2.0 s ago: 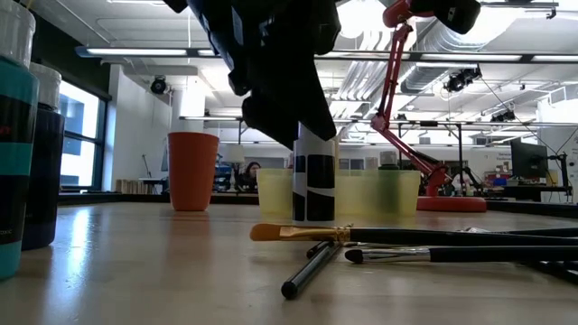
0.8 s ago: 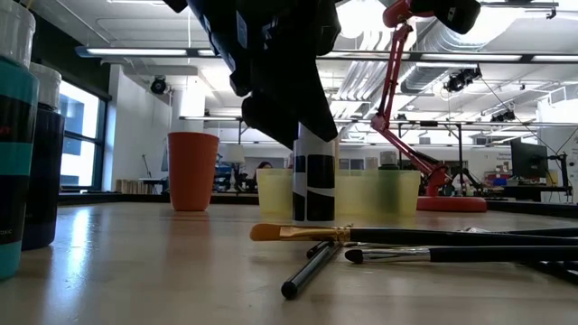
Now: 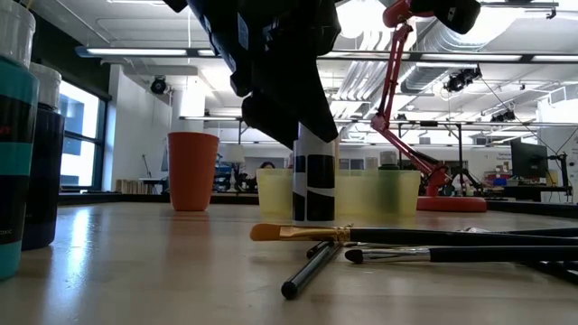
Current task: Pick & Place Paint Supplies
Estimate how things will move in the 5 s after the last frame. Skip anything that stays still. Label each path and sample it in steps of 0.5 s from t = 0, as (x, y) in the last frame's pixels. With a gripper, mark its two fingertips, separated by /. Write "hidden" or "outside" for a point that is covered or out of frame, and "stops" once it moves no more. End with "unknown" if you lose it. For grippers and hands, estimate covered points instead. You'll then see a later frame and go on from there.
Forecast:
white paint bottle with black label: (313, 173) (313, 173) (313, 173) (311, 173) (311, 173) (311, 172) (313, 157) (318, 104) (313, 111) (318, 139) (318, 160)
robot's left gripper: (313, 156)/(328, 136) (312, 156)/(329, 136) (313, 155)/(328, 137) (315, 152)/(325, 141) (315, 152)/(325, 141) (315, 152)/(325, 141) (334, 123)/(344, 109) (319, 78)/(329, 73) (315, 99)/(323, 96) (317, 125)/(325, 121) (319, 140)/(328, 137)
robot's right gripper: (411, 10)/(411, 10) (411, 10)/(411, 10) (411, 10)/(411, 10) (411, 10)/(411, 10) (411, 10)/(411, 10) (411, 10)/(411, 10) (411, 10)/(411, 10) (416, 14)/(416, 15) (428, 20)/(428, 20) stops

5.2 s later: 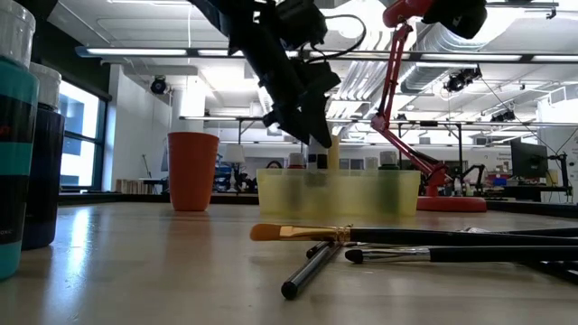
white paint bottle with black label: (317, 166) (314, 181) stops
robot's left gripper: (319, 148)/(328, 146) (321, 161)/(330, 159) (326, 157)/(335, 155) (326, 157)/(335, 155) (322, 157)/(339, 154) (339, 125)/(357, 117) (336, 88)/(353, 76) (358, 63)/(376, 45) (333, 43)/(349, 26) (284, 7)/outside outside

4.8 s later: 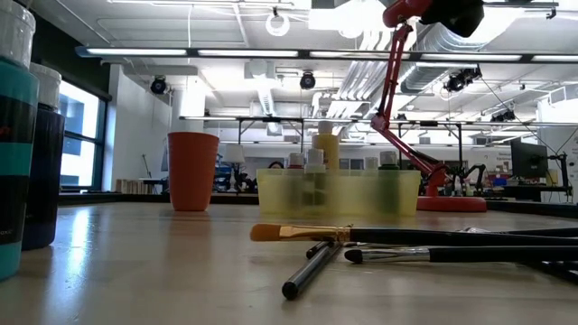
robot's left gripper: outside outside outside outside outside outside (96, 21)/(57, 1) (66, 47)/(5, 28) (47, 68)/outside (44, 78)/outside (50, 77)/outside
robot's right gripper: (423, 22)/(423, 22) (422, 21)/(422, 21) (412, 19)/(412, 19) (411, 20)/(411, 20) (411, 20)/(411, 20) (411, 20)/(411, 21) (408, 24)/(408, 25) (405, 29)/(405, 30) stops

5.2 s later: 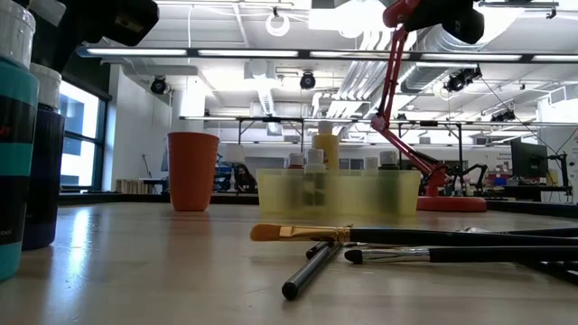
light blue paint bottle: hidden hidden hidden hidden hidden hidden hidden hidden hidden (51, 165) (89, 169)
robot's left gripper: (49, 78)/outside (44, 82)/outside (42, 113)/outside (31, 115)/outside (15, 111)/outside (18, 112)/outside (21, 114)/outside (26, 116)/outside (57, 121)/(15, 110) (64, 122)/(26, 113) (108, 133)/(84, 127)

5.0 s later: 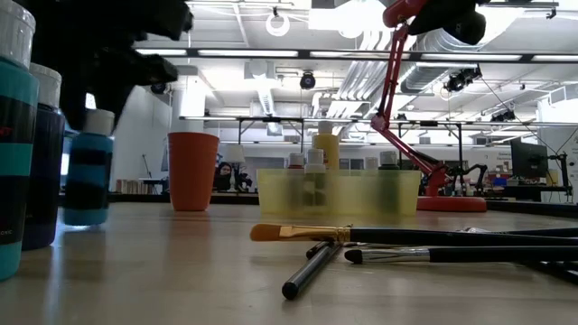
light blue paint bottle: (89, 169) (173, 129) (256, 89) (263, 114) (270, 138) (273, 154) (277, 165) (281, 176) (284, 181) stops
robot's left gripper: (108, 133)/(84, 127) (179, 110)/(170, 104) (249, 74)/(248, 69) (259, 110)/(258, 106) (272, 120)/(272, 117) (275, 132)/(273, 130) (278, 146)/(277, 144) (277, 160)/(275, 158) (281, 163)/(280, 160) (275, 159)/(273, 156) (279, 115)/(279, 110)

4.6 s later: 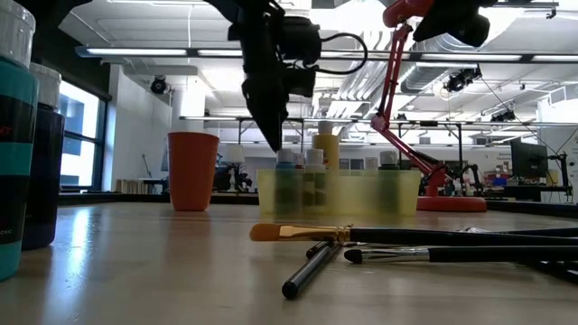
robot's left gripper: (277, 152)/(274, 150) (277, 106)/(278, 100) (252, 62)/(248, 46) outside outside outside outside outside outside stops
robot's right gripper: (415, 40)/(415, 40) (415, 40)/(415, 40) (416, 39)/(416, 39) (417, 40)/(417, 40) (413, 28)/(413, 29) (385, 12)/(385, 13) (364, 45)/(364, 46) (383, 105)/(383, 105) (404, 64)/(404, 64) (406, 0)/(406, 0) (407, 35)/(407, 35)

